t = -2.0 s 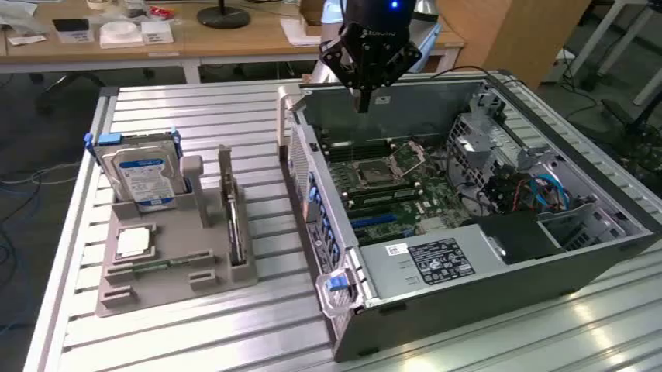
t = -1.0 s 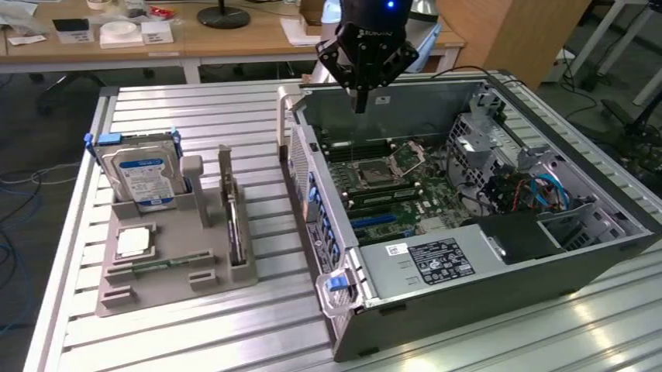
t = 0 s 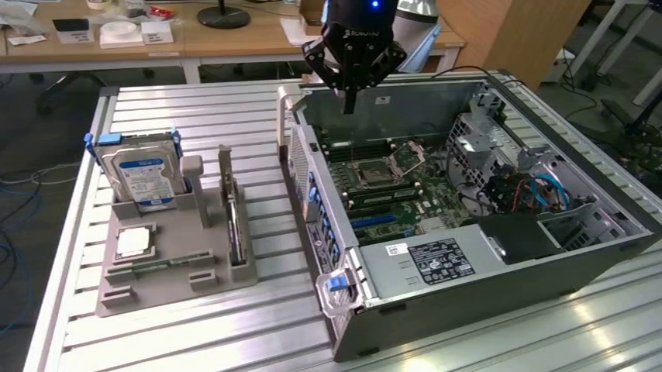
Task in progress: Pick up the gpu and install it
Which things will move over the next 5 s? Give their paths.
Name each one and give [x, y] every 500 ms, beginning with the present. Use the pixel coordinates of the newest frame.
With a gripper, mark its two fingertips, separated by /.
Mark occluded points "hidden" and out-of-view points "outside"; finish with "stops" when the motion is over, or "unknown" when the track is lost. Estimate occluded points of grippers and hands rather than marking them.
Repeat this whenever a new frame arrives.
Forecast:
black two-finger gripper: [346, 113]/[351, 113] [341, 114]/[345, 114] [336, 114]/[340, 114] [331, 114]/[335, 114] [327, 115]/[331, 115] [322, 115]/[326, 115] [317, 116]/[321, 116] [312, 116]/[316, 116] [307, 116]/[312, 116] [302, 117]/[307, 117] [298, 117]/[302, 117]

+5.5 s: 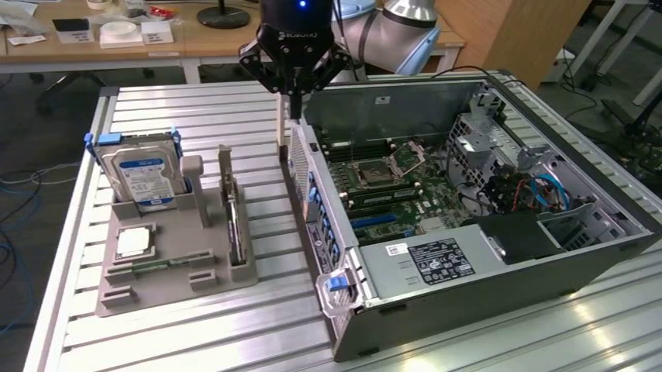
black two-finger gripper: [293, 118]/[298, 118] [287, 118]/[292, 118] [282, 119]/[287, 119] [276, 120]/[281, 120] [271, 121]/[276, 121] [266, 121]/[271, 121] [262, 122]/[267, 122] [258, 122]/[263, 122] [253, 123]/[259, 123] [249, 124]/[254, 124] [245, 125]/[250, 124]

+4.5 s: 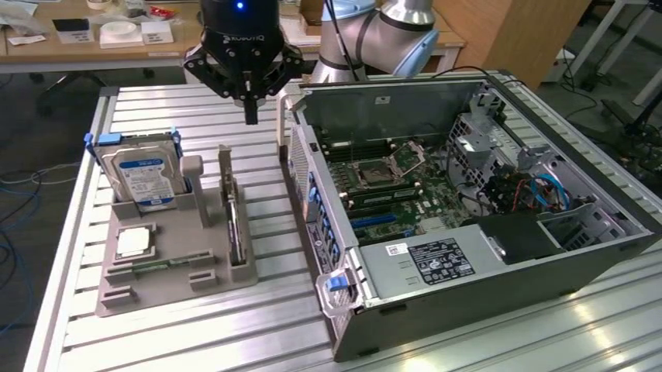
black two-finger gripper: [249, 124]/[254, 124] [245, 125]/[250, 124] [240, 125]/[246, 124] [236, 126]/[241, 125] [231, 127]/[236, 126] [226, 127]/[231, 127] [220, 128]/[226, 128] [215, 129]/[220, 129] [210, 130]/[215, 129] [207, 131]/[212, 130] [203, 131]/[208, 131]

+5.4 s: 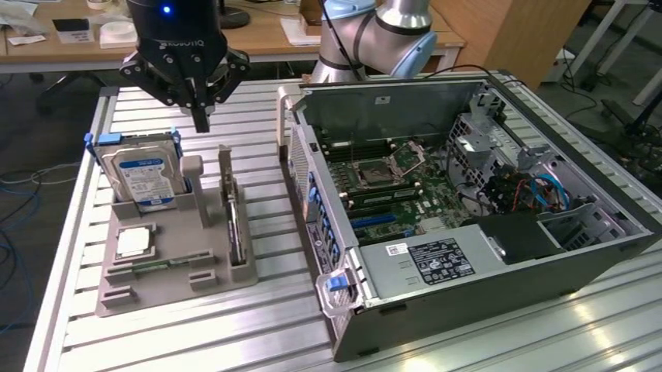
black two-finger gripper: [201, 131]/[206, 131] [201, 131]/[206, 131] [201, 131]/[206, 131] [194, 131]/[212, 130] [185, 131]/[220, 129] [178, 132]/[226, 128] [177, 136]/[229, 132] [178, 139]/[229, 135] [178, 141]/[230, 137] stops

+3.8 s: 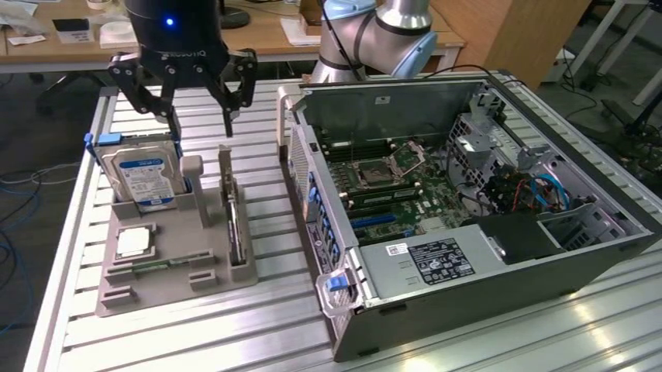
black two-finger gripper: [178, 141]/[230, 136] [179, 142]/[230, 138] [179, 144]/[230, 139] [180, 145]/[231, 141] [180, 147]/[231, 142] [181, 149]/[232, 144] [181, 151]/[232, 145] [181, 153]/[232, 147] [182, 156]/[233, 149] stops

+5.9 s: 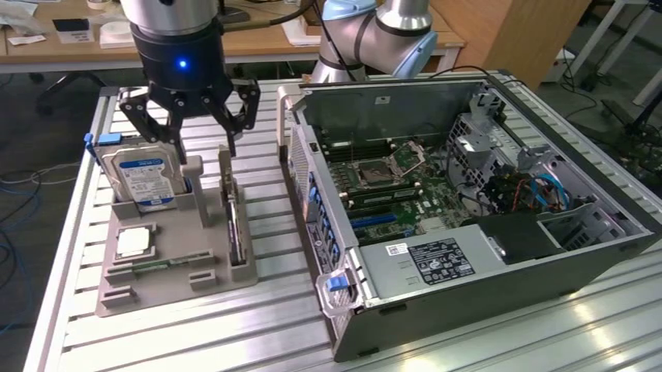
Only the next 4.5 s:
black two-finger gripper: [184, 163]/[234, 156] [184, 165]/[234, 157] [184, 166]/[234, 158] [185, 167]/[234, 159] [186, 169]/[234, 161] [186, 171]/[234, 162] [186, 172]/[235, 164] stops

